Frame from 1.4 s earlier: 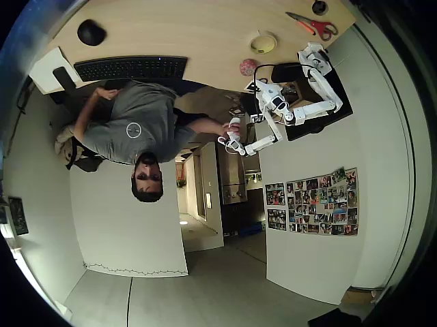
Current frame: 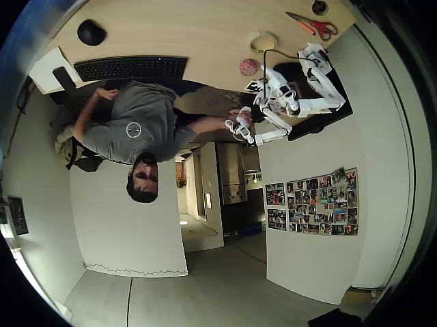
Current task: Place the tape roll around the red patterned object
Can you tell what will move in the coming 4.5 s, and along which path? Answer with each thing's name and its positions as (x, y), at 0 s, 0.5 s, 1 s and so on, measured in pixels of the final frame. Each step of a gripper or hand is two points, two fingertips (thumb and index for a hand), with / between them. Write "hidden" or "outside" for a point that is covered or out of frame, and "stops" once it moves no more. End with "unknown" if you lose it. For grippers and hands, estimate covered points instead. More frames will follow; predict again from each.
masking tape roll: (263, 42) (263, 42) (263, 42) (262, 41) (260, 55) (252, 76) (248, 77) (248, 69) stops
white robot gripper: (262, 67)/(257, 81) (264, 55)/(255, 69) (259, 50)/(250, 62) (258, 50)/(253, 55) (257, 65)/(255, 69) (255, 83)/(252, 86) (251, 85)/(248, 91) (252, 87)/(250, 94) (257, 92)/(255, 98) (260, 93)/(258, 98)
human hand on the left: (117, 91)/(119, 92) (117, 91)/(119, 92) (117, 91)/(119, 92) (117, 91)/(119, 92) (117, 91)/(119, 92) (117, 91)/(119, 92) (117, 91)/(119, 92) (117, 91)/(119, 92) (125, 89)/(128, 89) (147, 86)/(151, 81)
human hand on the right: (234, 113)/(229, 123) (231, 107)/(226, 116) (231, 106)/(224, 112) (230, 107)/(227, 116) (231, 123)/(231, 135) (232, 127)/(231, 138) (232, 126)/(229, 136) (232, 128)/(228, 139) (235, 132)/(231, 145) (238, 132)/(235, 145)

